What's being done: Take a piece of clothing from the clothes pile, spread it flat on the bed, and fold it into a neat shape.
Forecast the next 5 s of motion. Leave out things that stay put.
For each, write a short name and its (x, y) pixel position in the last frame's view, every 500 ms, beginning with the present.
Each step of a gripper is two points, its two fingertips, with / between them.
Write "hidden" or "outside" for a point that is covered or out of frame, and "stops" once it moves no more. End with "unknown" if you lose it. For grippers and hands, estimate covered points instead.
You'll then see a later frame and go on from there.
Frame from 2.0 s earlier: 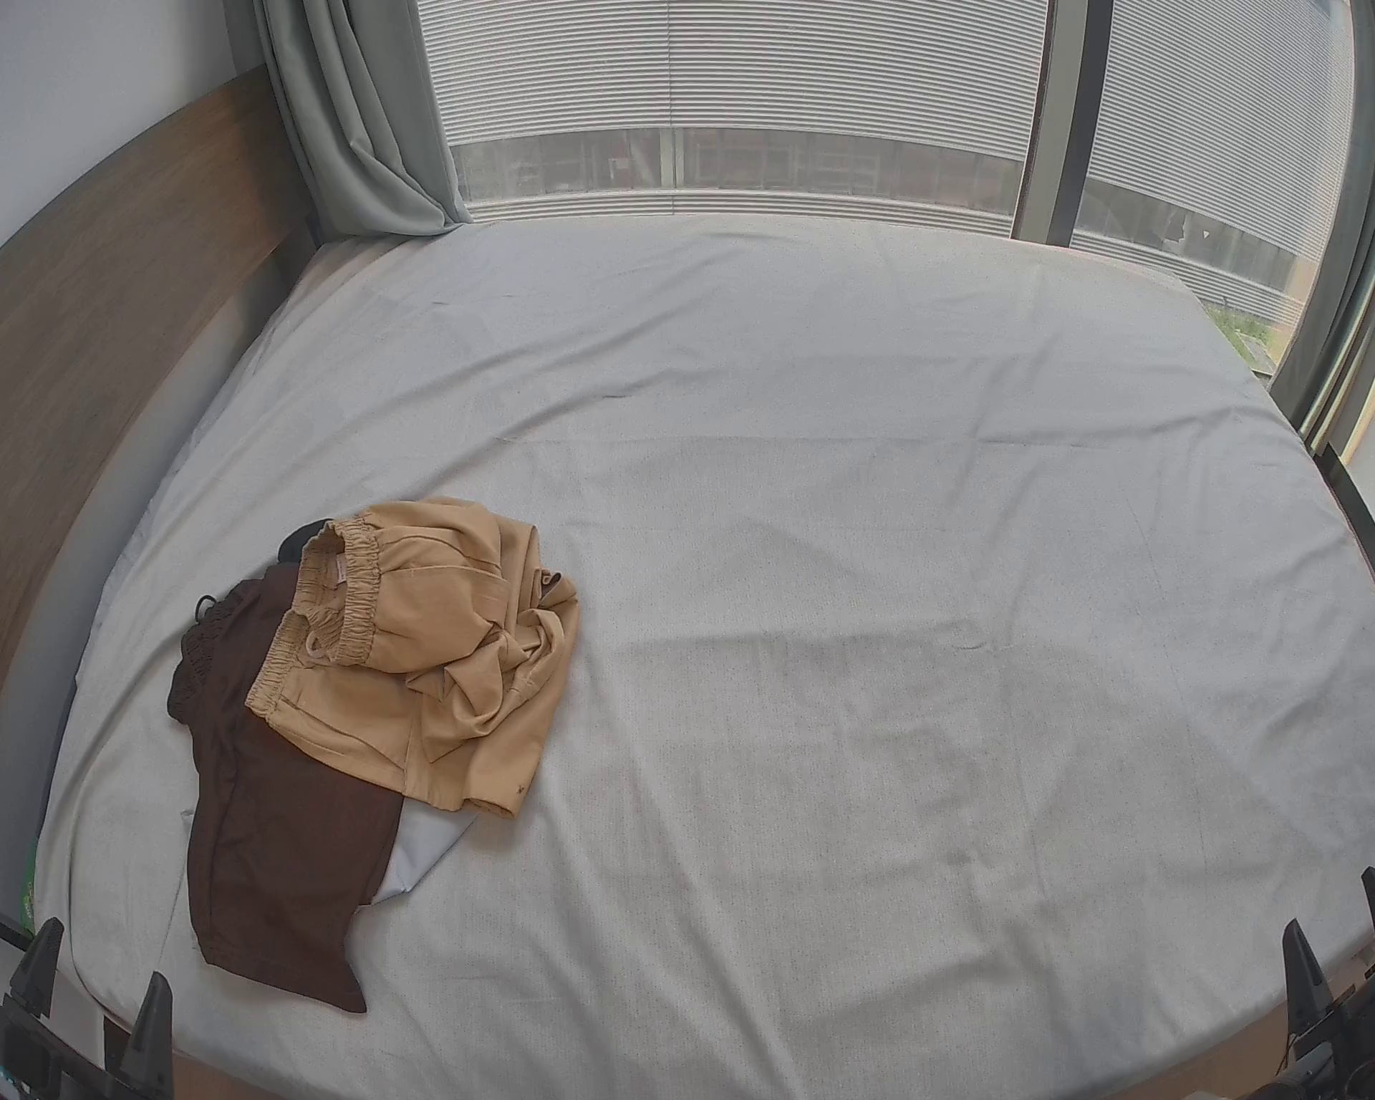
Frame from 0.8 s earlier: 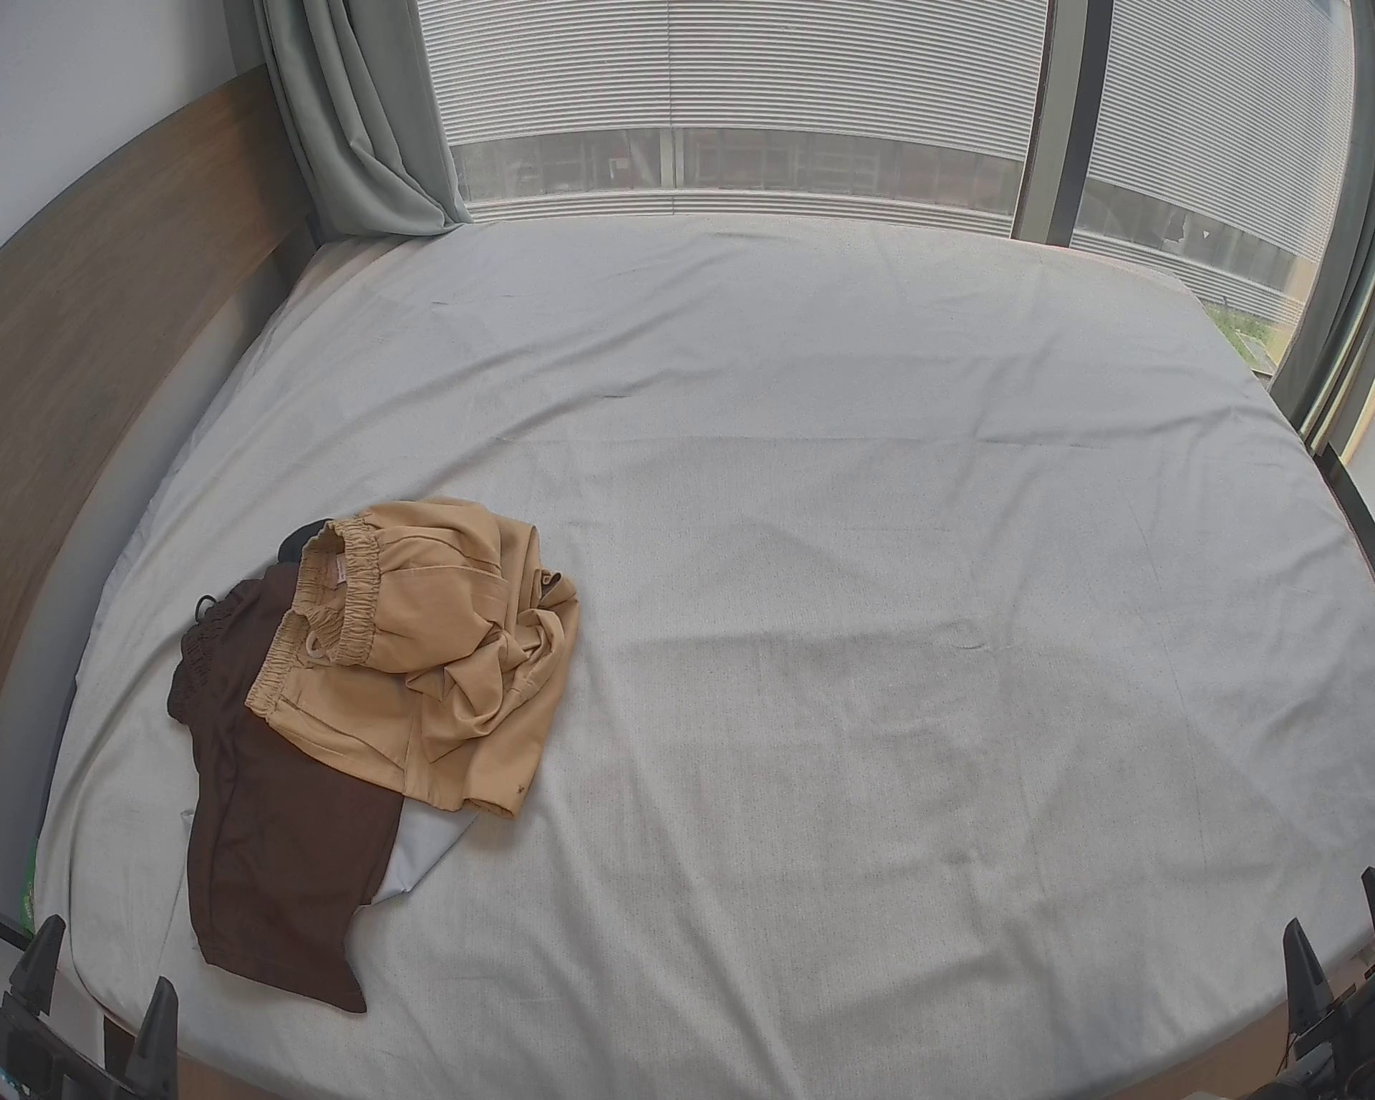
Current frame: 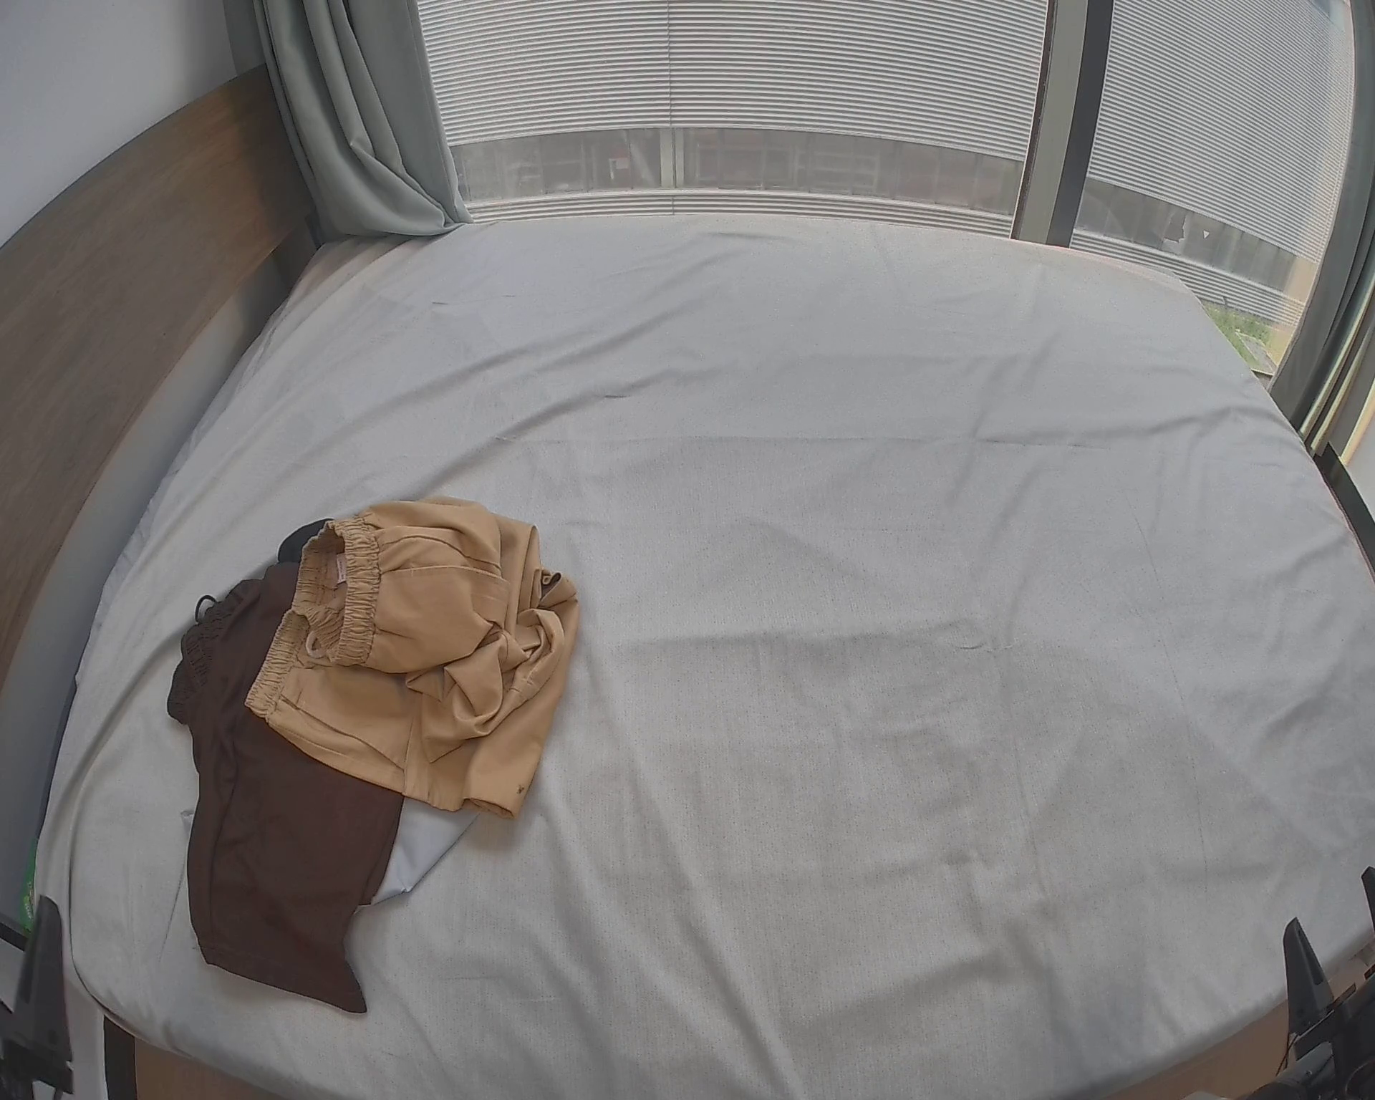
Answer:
robot's left gripper: outside/(51, 900) outside/(72, 865) (74, 794)/(137, 836) (143, 766)/(211, 784) (183, 707)/(250, 700) (204, 651)/(266, 628) (242, 623)/(304, 595) (277, 608)/(338, 581) (304, 597)/(364, 570) (350, 572)/(411, 547) (384, 568)/(445, 543)

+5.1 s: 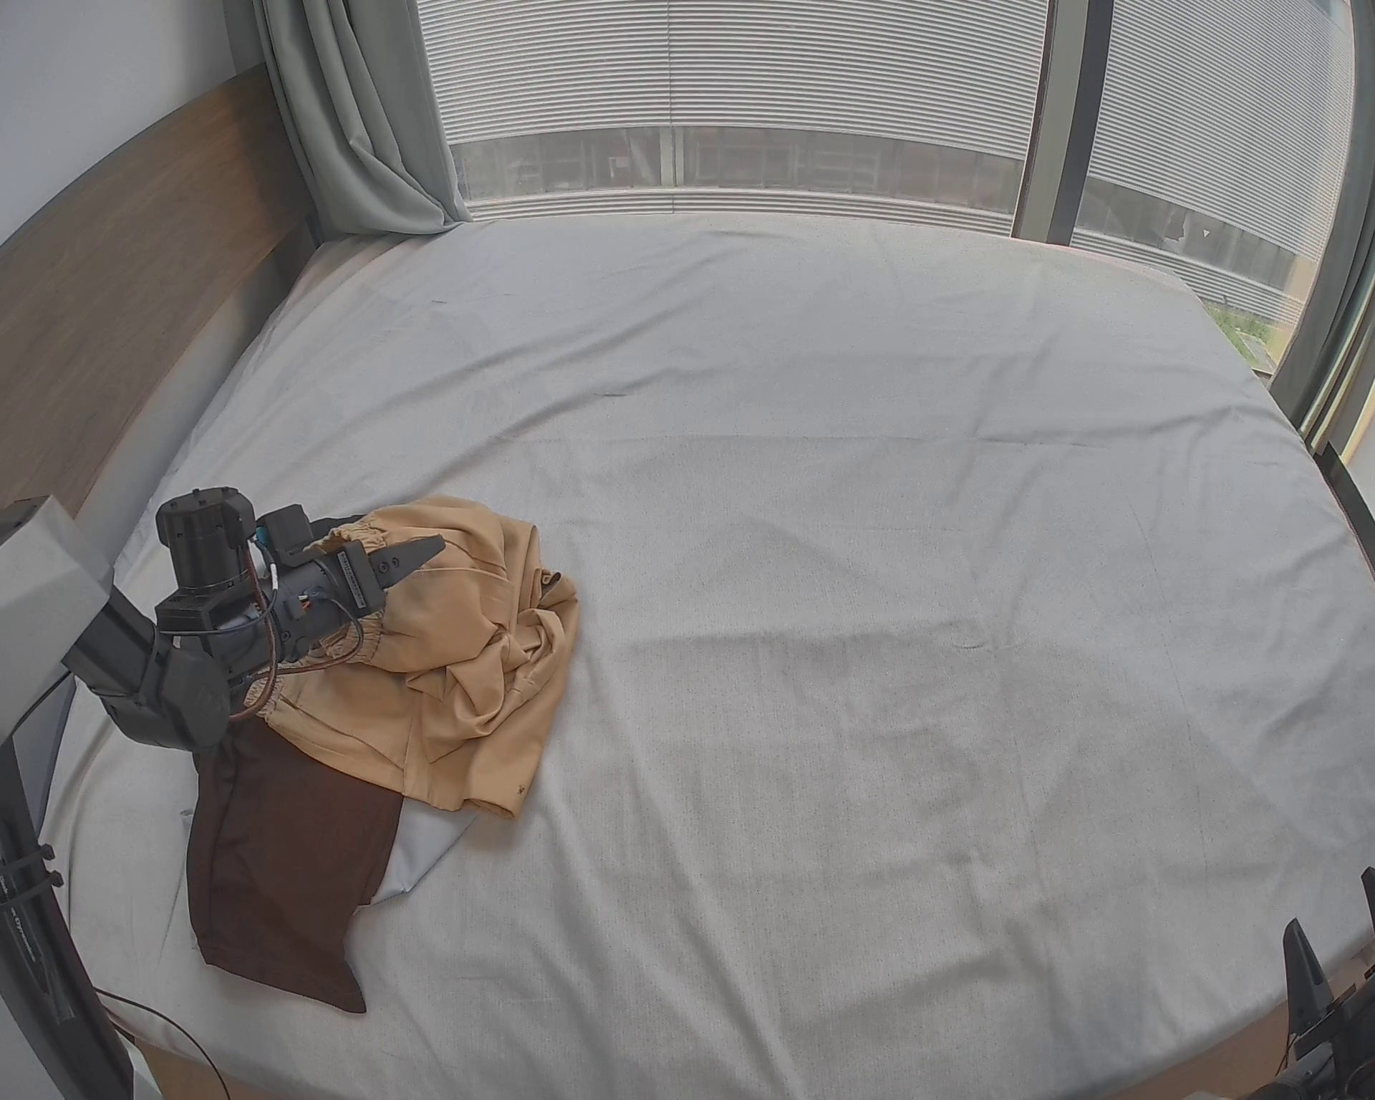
tan drawstring shorts: (427, 653) (432, 653) (432, 648) (433, 646) (440, 642) (476, 641) (558, 657) (607, 690) (683, 726) (761, 730) (830, 711)
robot's left gripper: (390, 568)/(442, 547) (413, 565)/(417, 564) (390, 552)/(393, 549) (364, 551)/(366, 548) (369, 509)/(370, 505) (420, 473)/(422, 467) (465, 440)/(467, 434) (563, 515)/(566, 510) (771, 593)/(777, 589) (1082, 470)/(1088, 463) (1135, 177)/(1137, 166)

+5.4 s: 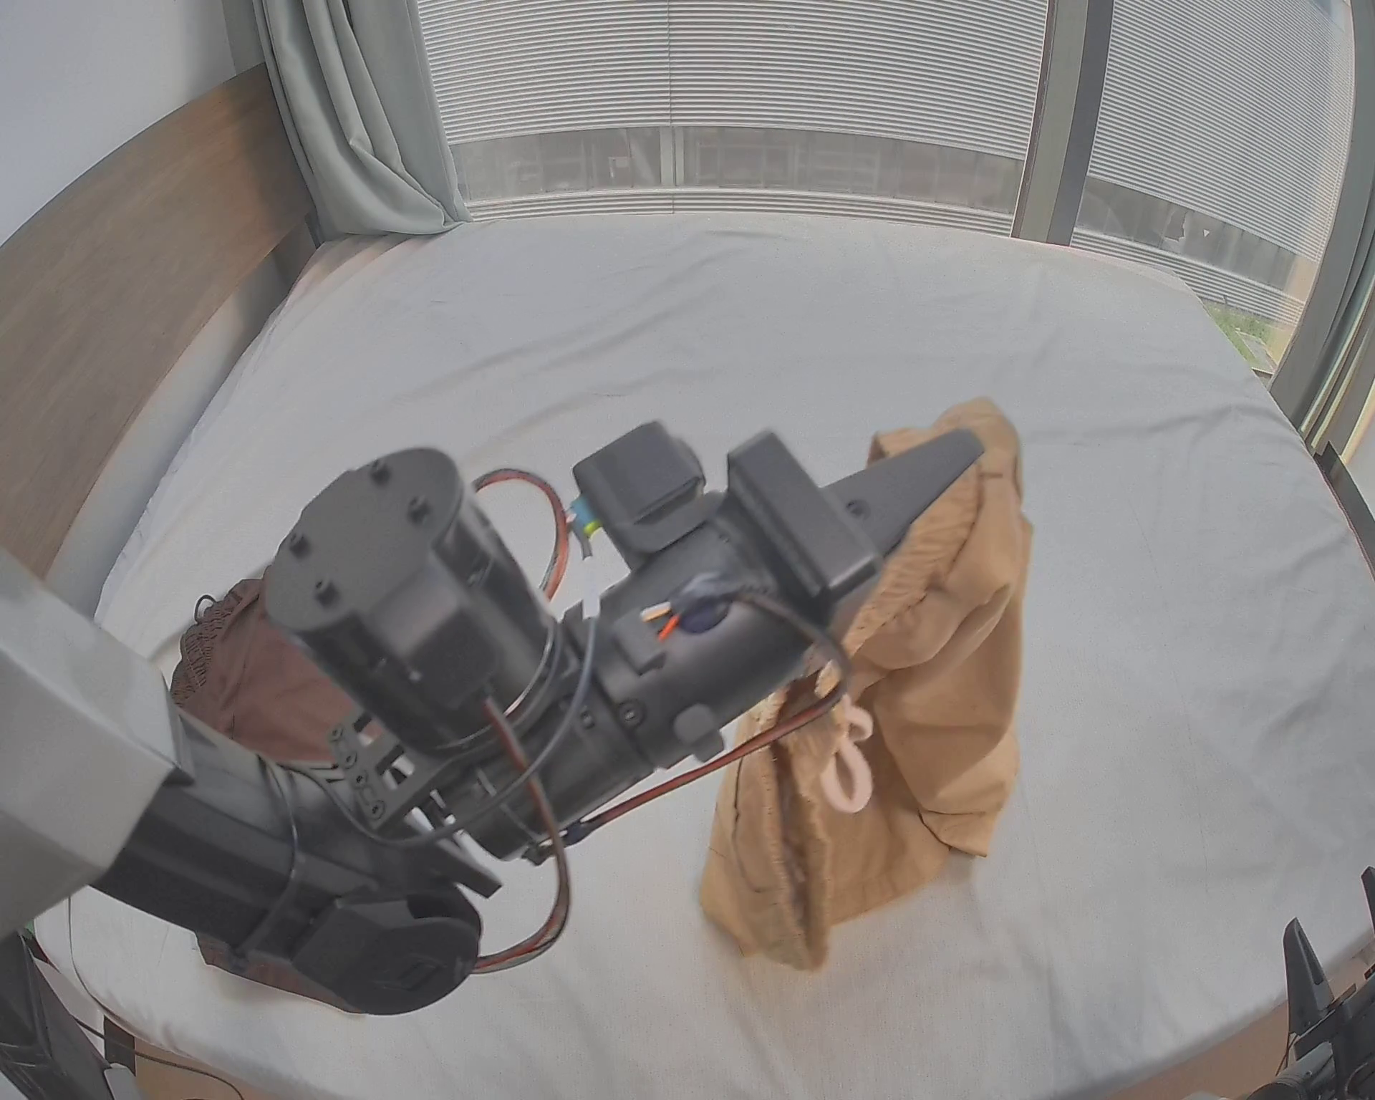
tan drawstring shorts: (885, 696) (778, 754) (765, 754) (755, 755) (745, 756) stops
robot's left gripper: (964, 449)/(967, 442) (743, 613)/(746, 610) (639, 630)/(643, 629) (518, 655)/(523, 656) (474, 667)/(478, 668) stops
robot's right gripper: (1295, 921)/(1367, 871) (1295, 920)/(1367, 871) (1294, 921)/(1367, 871) (1294, 921)/(1366, 871) (1292, 923)/(1366, 870) (1292, 923)/(1366, 870) (1330, 891)/outside (1296, 877)/(1357, 820) (1286, 785)/(1345, 749) (1243, 771)/(1292, 752) (1184, 694)/(1233, 698)

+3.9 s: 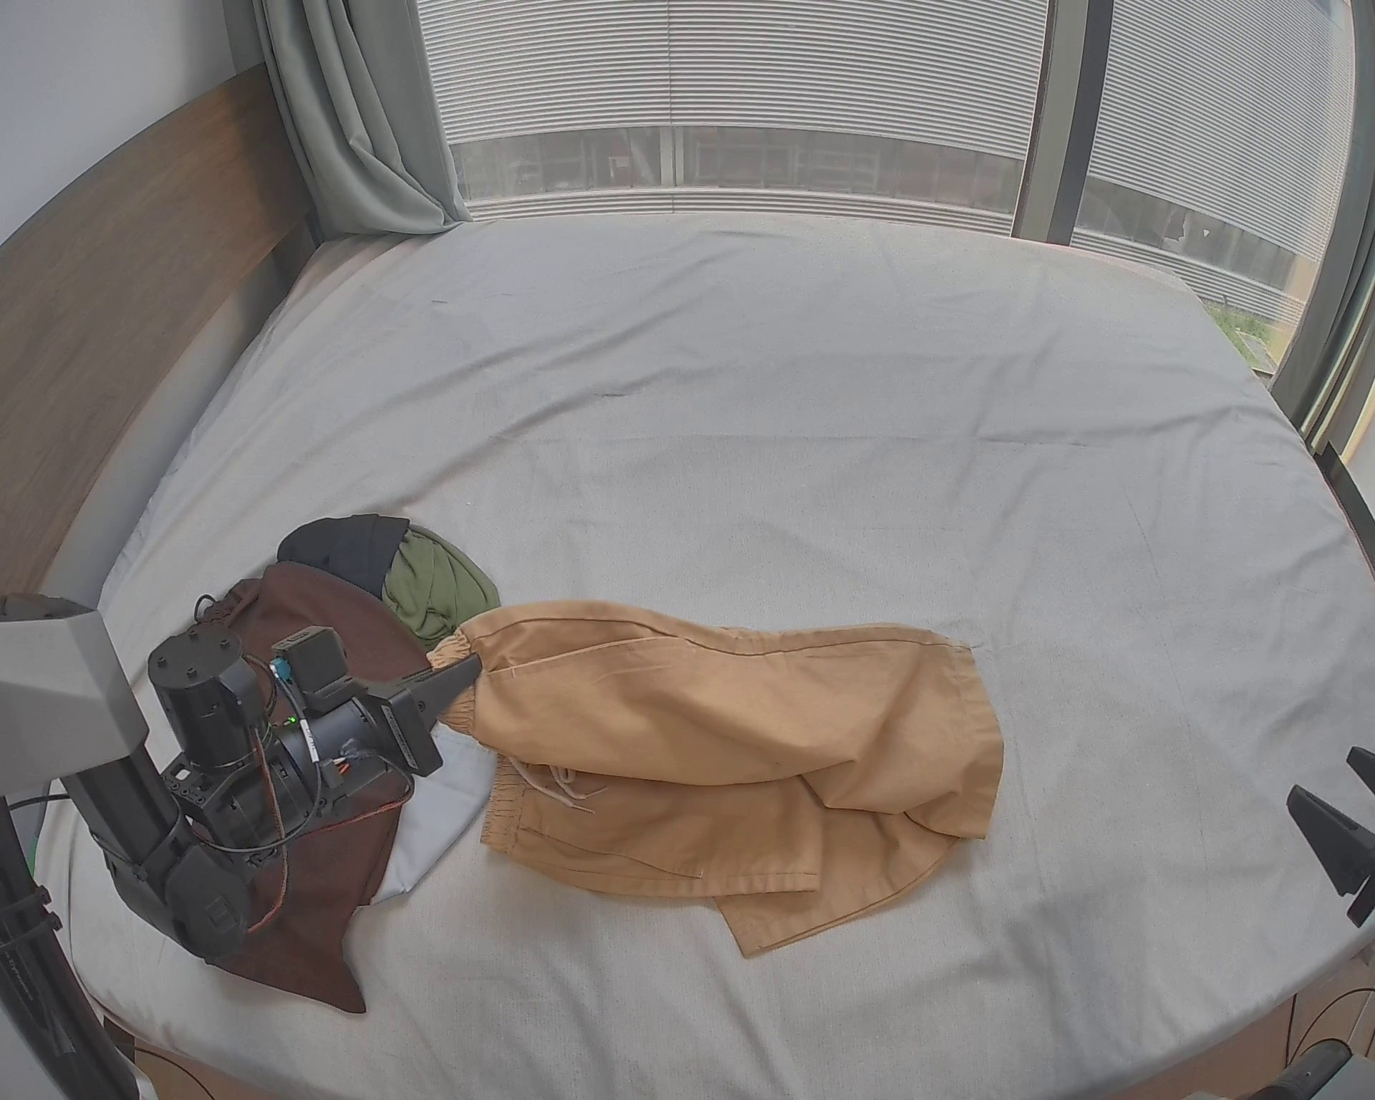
tan drawstring shorts: (737, 756) (737, 756) (737, 756) (737, 756) (737, 756) (737, 756) (737, 756) (737, 756) (734, 756) (728, 763) (722, 780)
robot's right gripper: (1295, 788)/(1352, 750) (1253, 780)/(1309, 757) (1198, 707)/(1246, 708) (1139, 640)/(1190, 652) (1085, 617)/(1126, 647) (1034, 660)/(1080, 688) (996, 688)/(1043, 718) (969, 705)/(1014, 735) (941, 728)/(982, 755) (947, 808)/(949, 809) (939, 920)/(942, 919)

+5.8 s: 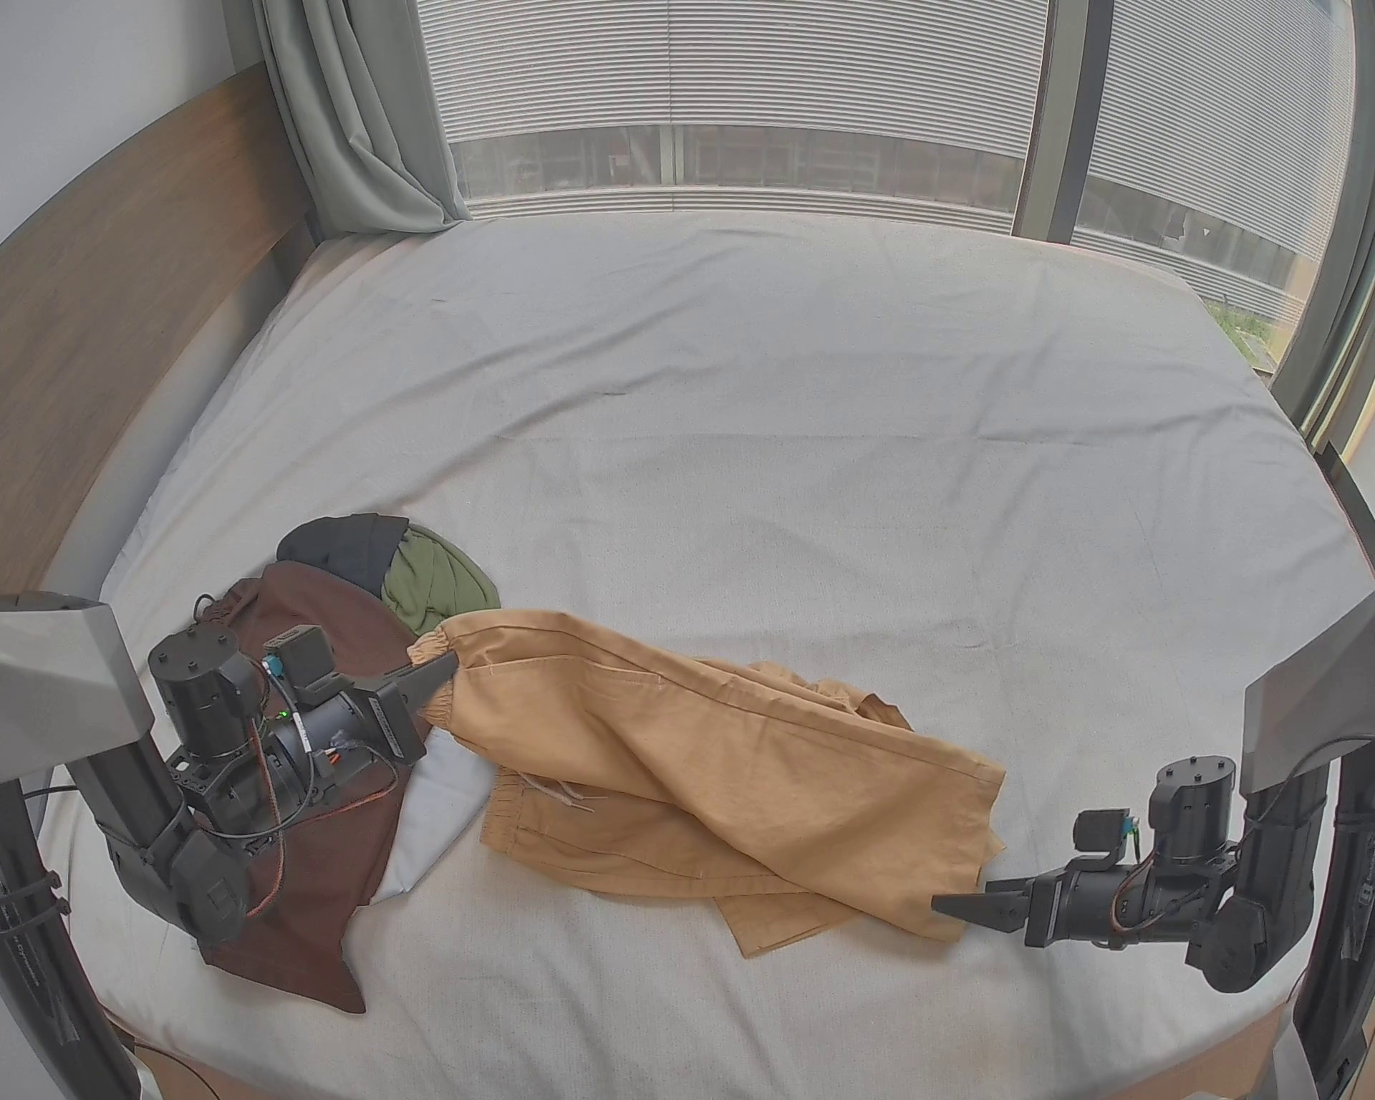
tan drawstring shorts: (718, 784) (718, 784) (718, 784) (718, 783) (718, 783) (718, 784) (718, 784) (716, 781) (715, 766) (724, 745) (729, 730)
robot's left gripper: (451, 661)/(455, 661) (452, 660)/(456, 661) (454, 661)/(458, 661) (452, 661)/(456, 661) (454, 662)/(458, 663) (451, 660)/(455, 661) (452, 659)/(457, 659) (451, 655)/(455, 656) (449, 629)/(453, 629) (442, 602)/(446, 603) (433, 578)/(437, 578)
robot's right gripper: (935, 900)/(988, 885) (975, 813)/(1023, 805) (950, 786)/(996, 784) (931, 781)/(976, 775) (913, 759)/(954, 760) (907, 769)/(950, 772) (893, 764)/(937, 767) (915, 756)/(919, 756) (936, 706)/(939, 706) (960, 648)/(962, 648) (975, 613)/(977, 613)

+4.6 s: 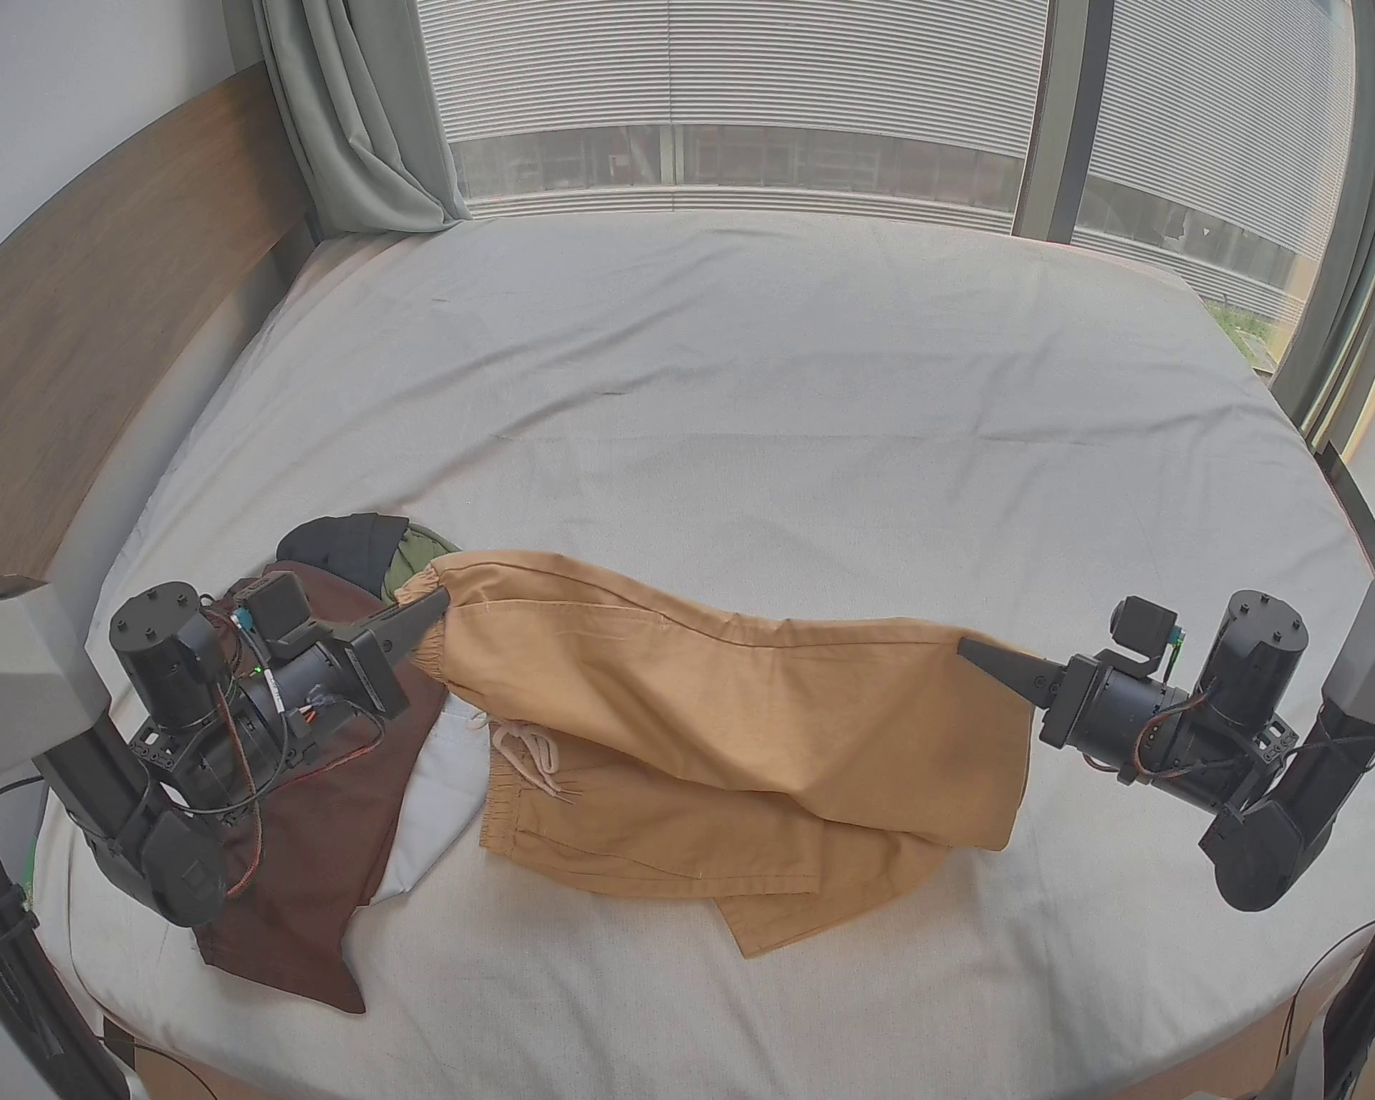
tan drawstring shorts: (726, 741) (729, 727) (732, 712) (736, 699) (740, 694) (740, 694) (738, 692) (735, 681) (730, 660) stops
robot's left gripper: (441, 598)/(445, 598) (431, 574)/(435, 574) (417, 560)/(422, 560) (408, 557)/(412, 557) (406, 554)/(410, 554) (406, 553)/(410, 553) (409, 556)/(413, 556) (407, 549)/(411, 548) (425, 511)/(429, 510) (451, 482)/(454, 481) (478, 500)/(482, 498)
robot's right gripper: (963, 642)/(964, 642) (979, 603)/(981, 603) (998, 567)/(1000, 567) (1029, 546)/(1030, 546) (1045, 538)/(1047, 539) (1048, 536)/(1050, 536) (1044, 534)/(1046, 534) (1026, 487)/(1027, 488) (988, 435)/(990, 435) (956, 444)/(958, 445) (939, 435)/(942, 436)

